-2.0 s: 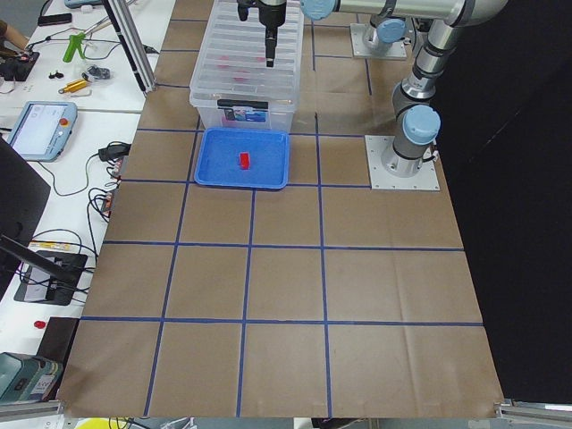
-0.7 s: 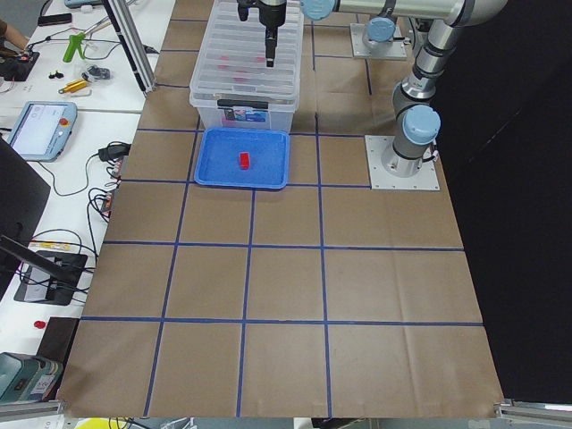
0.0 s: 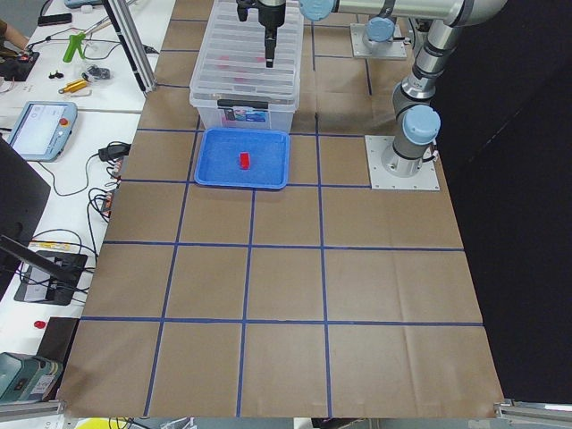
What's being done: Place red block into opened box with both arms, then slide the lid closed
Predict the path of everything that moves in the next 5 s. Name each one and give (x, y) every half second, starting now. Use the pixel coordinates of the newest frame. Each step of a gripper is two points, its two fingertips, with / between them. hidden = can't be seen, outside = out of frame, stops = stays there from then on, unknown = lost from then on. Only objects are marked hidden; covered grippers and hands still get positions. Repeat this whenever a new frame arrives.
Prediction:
red block: (244, 161) (244, 161) (244, 161) (244, 161) (244, 161) (244, 161) (244, 161) (244, 161) (245, 161) (245, 157) (242, 140)
clear ribbed plastic lid: (250, 44) (251, 41) (252, 38) (252, 33) (253, 26) (255, 20) (255, 17) stops
robot's left gripper: (269, 68)/(271, 51) (269, 68)/(271, 51) (264, 73)/(272, 57) (254, 96)/(272, 82) (238, 120)/(263, 112) (228, 139)/(253, 137) (226, 153)/(249, 152) (237, 159)/(259, 157) (241, 161)/(257, 159) (242, 160)/(251, 159) (239, 139)/(248, 138)
robot's right gripper: (275, 4)/outside (266, 5)/outside (267, 3)/outside outside outside outside outside outside outside outside outside

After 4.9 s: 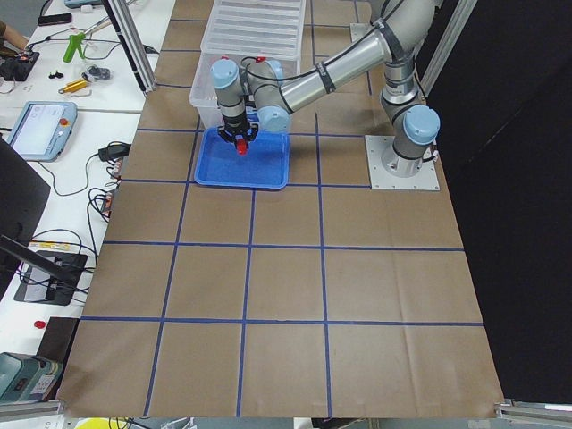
red block: (241, 146) (246, 123) (250, 101) (253, 88) (254, 99) hidden hidden hidden hidden hidden hidden
robot's left gripper: (239, 146)/(248, 145) (242, 109)/(252, 109) (246, 83)/(256, 83) (251, 90)/(259, 90) (252, 102)/(260, 102) (251, 108)/(259, 108) (243, 101)/(263, 100) (247, 80)/(269, 78) (249, 70)/(270, 62) (258, 66)/(271, 51) (270, 65)/(274, 48)

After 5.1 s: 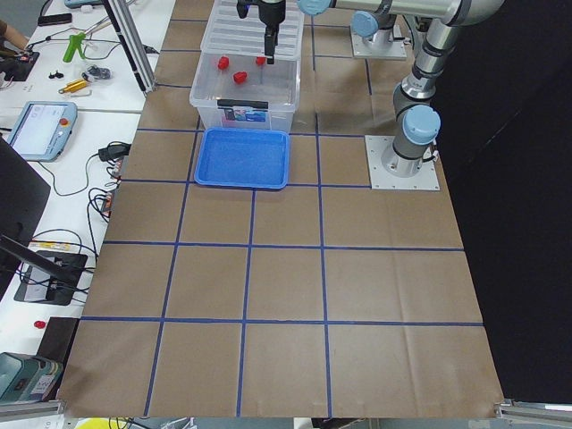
clear ribbed plastic lid: (256, 14) (255, 16) (254, 20) (254, 25) (253, 30) (252, 34) (251, 39) (251, 42) stops
robot's right gripper: outside outside outside outside outside outside outside (273, 1)/outside outside outside outside

